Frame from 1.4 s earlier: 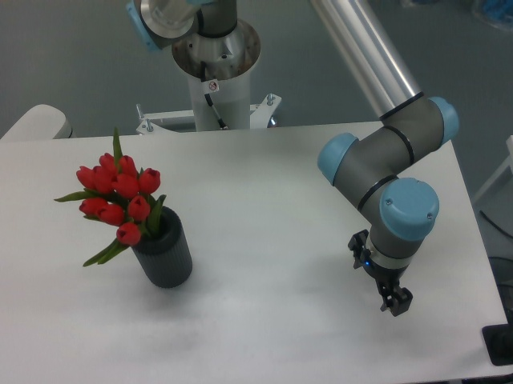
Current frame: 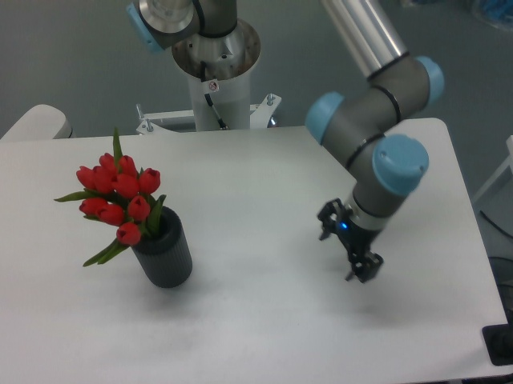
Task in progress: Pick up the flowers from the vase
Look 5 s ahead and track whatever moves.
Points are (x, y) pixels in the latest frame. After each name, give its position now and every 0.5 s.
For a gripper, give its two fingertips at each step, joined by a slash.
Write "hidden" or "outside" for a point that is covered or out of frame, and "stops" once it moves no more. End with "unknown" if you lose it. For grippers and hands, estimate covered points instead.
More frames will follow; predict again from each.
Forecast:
bouquet of red tulips: (123, 203) (123, 203) (123, 203) (123, 203) (123, 203) (123, 203) (122, 206) (125, 194) (136, 172) (161, 156) (190, 144)
gripper: (351, 275)/(326, 238) (286, 256)/(262, 219) (236, 240)/(213, 203) (181, 237)/(155, 195) (155, 237)/(132, 194) (141, 235)/(122, 194) (130, 219)/(130, 219) (126, 213)/(126, 213) (132, 193)/(132, 193) (142, 168)/(142, 168) (142, 144)/(142, 144)

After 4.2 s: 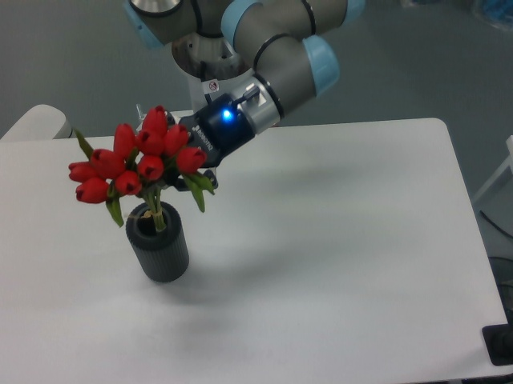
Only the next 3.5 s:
bouquet of red tulips: (141, 164) (171, 152) (200, 140) (262, 170) (348, 243) (376, 282) (390, 297) (393, 299)
gripper: (135, 187)/(135, 187) (145, 157)/(145, 157) (144, 139)/(144, 139) (255, 191)/(255, 191) (339, 265)/(339, 265) (374, 292)/(374, 292) (390, 285)/(390, 285) (402, 291)/(402, 291)

